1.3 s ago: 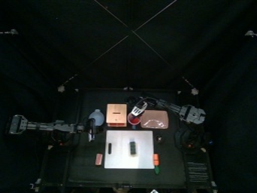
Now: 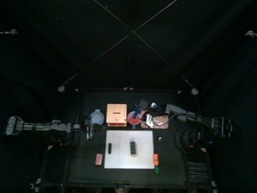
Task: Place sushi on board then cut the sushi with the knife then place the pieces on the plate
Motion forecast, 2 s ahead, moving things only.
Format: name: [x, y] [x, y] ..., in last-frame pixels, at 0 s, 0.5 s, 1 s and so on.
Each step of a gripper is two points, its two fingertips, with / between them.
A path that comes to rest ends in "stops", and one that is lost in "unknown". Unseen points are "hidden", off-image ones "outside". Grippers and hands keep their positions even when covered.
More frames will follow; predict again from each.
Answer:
red plastic knife: [136, 120] [136, 127] [135, 133] [134, 136] [135, 137]
left gripper: [108, 128]/[108, 127] [111, 133]/[111, 127] [115, 138]/[115, 129] [123, 141]/[122, 132] [126, 142]/[125, 133]
right gripper: [140, 120]/[140, 118] [141, 127]/[141, 126] [142, 134]/[142, 132] [141, 136]/[141, 134] [141, 138]/[141, 136]

